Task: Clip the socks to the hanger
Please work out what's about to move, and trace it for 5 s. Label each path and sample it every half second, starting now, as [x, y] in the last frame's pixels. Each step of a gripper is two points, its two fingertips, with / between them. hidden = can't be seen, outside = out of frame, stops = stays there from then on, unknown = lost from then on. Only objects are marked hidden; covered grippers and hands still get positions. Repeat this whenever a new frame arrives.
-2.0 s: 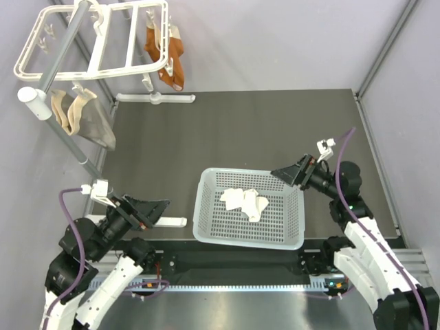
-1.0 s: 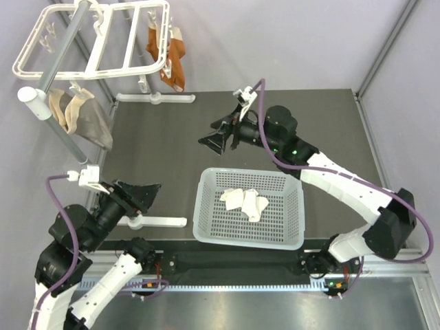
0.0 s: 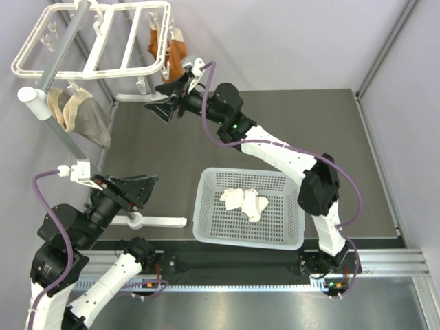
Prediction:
white clip hanger: [96, 43] [96, 43] [96, 43] [96, 43] [99, 48] [96, 54] [96, 63] [97, 70] [95, 73] [95, 74] [94, 77]
robot's left gripper: [146, 175]/[156, 175] [142, 174]/[153, 175] [141, 172]/[152, 173] [148, 156]/[159, 157] [136, 115]/[147, 109] [145, 102]/[155, 93] [147, 105]/[158, 96] [142, 104]/[153, 97] [157, 97]/[166, 91] [158, 95]/[165, 91] [161, 93]/[161, 93]
robot's right gripper: [144, 105]/[154, 89] [135, 96]/[143, 83] [135, 95]/[138, 89] [143, 102]/[144, 99] [153, 99]/[155, 96] [156, 108]/[157, 106] [159, 107]/[161, 104] [161, 107]/[161, 106] [159, 109]/[159, 109] [159, 113]/[159, 113] [162, 115]/[160, 114]

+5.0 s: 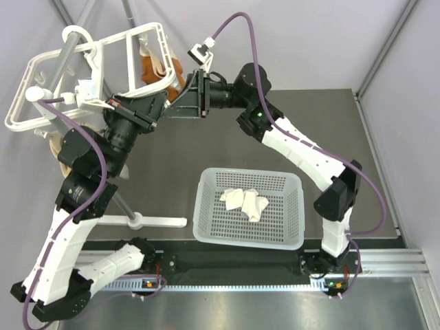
white sock: [253, 206] [253, 206] [253, 206] [253, 206] [252, 206] [249, 194] [220, 163] [185, 140] [177, 142] [171, 143] [170, 142]
robot's left gripper: [161, 93]/[161, 92] [155, 97]/[156, 96] [149, 107]/[150, 106] [149, 107]/[150, 106] [149, 107]/[151, 106] [150, 107]/[151, 107] [152, 108]/[153, 107] [154, 108]/[155, 108] stops
robot's right gripper: [161, 114]/[160, 114] [205, 131]/[218, 123] [236, 198]/[246, 191] [250, 202]/[257, 199] [255, 208]/[255, 207] [256, 193]/[256, 193] [218, 154]/[218, 153] [187, 134]/[188, 133] [181, 139]/[181, 139] [174, 140]/[174, 140] [172, 137]/[172, 137]

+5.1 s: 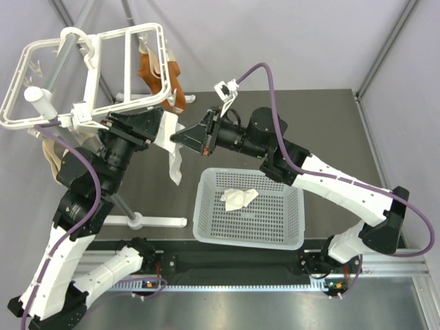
white sock: [170, 142] [161, 144] [150, 150] [136, 168] [129, 167] [123, 162] [128, 171] [129, 164] [127, 168] [131, 166] [132, 167]
robot's left gripper: [153, 113]/[160, 107] [140, 123]/[148, 118] [129, 136]/[135, 133] [128, 136]/[135, 134] [128, 136]/[135, 134] [121, 141]/[127, 139] [121, 141]/[127, 139] [121, 141]/[127, 139] [141, 126]/[150, 122] [138, 128]/[148, 125] [138, 137]/[149, 134]
robot's right gripper: [171, 137]/[171, 137] [160, 138]/[161, 137] [147, 145]/[148, 144] [151, 150]/[161, 139] [152, 146]/[164, 122] [140, 148]/[150, 125] [132, 135]/[139, 119] [132, 133]/[135, 128] [139, 136]/[141, 133] [144, 136]/[146, 133] [144, 133]/[146, 130]

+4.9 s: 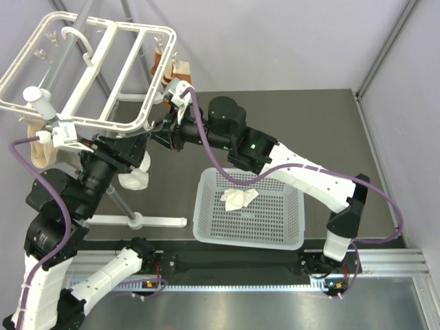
white sock: [132, 167] [132, 167] [135, 166] [139, 164] [145, 155] [146, 155] [154, 148] [151, 150] [151, 151] stops
robot's left gripper: [136, 135]/[146, 132] [133, 139]/[142, 136] [125, 140]/[134, 137] [122, 140]/[130, 136] [120, 141]/[128, 138] [120, 141]/[128, 138] [120, 141]/[129, 138] [122, 141]/[130, 139] [123, 142]/[131, 139] [124, 142]/[132, 139] [131, 139]/[137, 137]
robot's right gripper: [144, 133]/[146, 130] [142, 135]/[145, 129] [138, 138]/[144, 126] [142, 145]/[150, 131] [147, 138]/[154, 125] [147, 132]/[154, 120] [151, 124]/[157, 113] [153, 120]/[158, 112] [154, 118]/[157, 113] stops

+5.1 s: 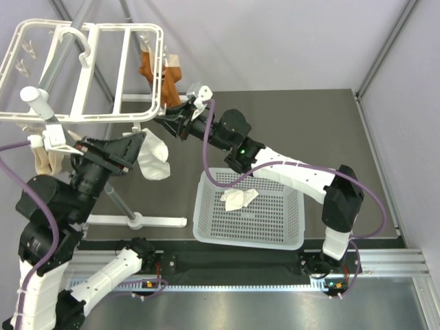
white sock: [150, 155] [146, 154] [142, 161] [139, 162] [140, 161] [138, 158] [133, 161] [127, 165] [134, 160] [131, 163] [136, 161]
robot's left gripper: [135, 135]/[142, 132] [149, 127]/[156, 124] [144, 123]/[153, 118] [147, 121]/[156, 116] [149, 119]/[155, 115] [147, 116]/[149, 115] [145, 118]/[147, 116] stops
robot's right gripper: [154, 117]/[156, 113] [152, 121]/[155, 117] [153, 116]/[156, 112] [151, 127]/[155, 122] [149, 130]/[153, 125] [152, 145]/[169, 121] [227, 165]/[243, 150] [246, 184]/[253, 182] [251, 191]/[258, 191] [247, 194]/[253, 194] [245, 192]/[250, 192]

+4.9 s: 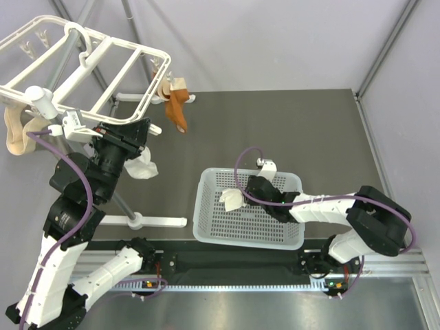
white sock: [137, 159] [135, 162] [135, 162] [137, 162] [128, 168] [133, 165] [132, 164] [130, 165] [128, 167] [135, 164] [135, 165]
white sock: [235, 199] [243, 194] [252, 189] [234, 209] [242, 225] [243, 228] [240, 219] [236, 208] [241, 217] [243, 216] [246, 213]
robot's right gripper: [245, 191]/[250, 192] [246, 192]/[246, 192] [258, 173]/[258, 172] [242, 193]/[242, 193] [256, 220]/[256, 220] [253, 214]/[267, 209] [242, 223]/[253, 218] [233, 194]/[234, 194] [246, 214]/[255, 209] [241, 208]/[253, 202] [244, 211]/[249, 208]

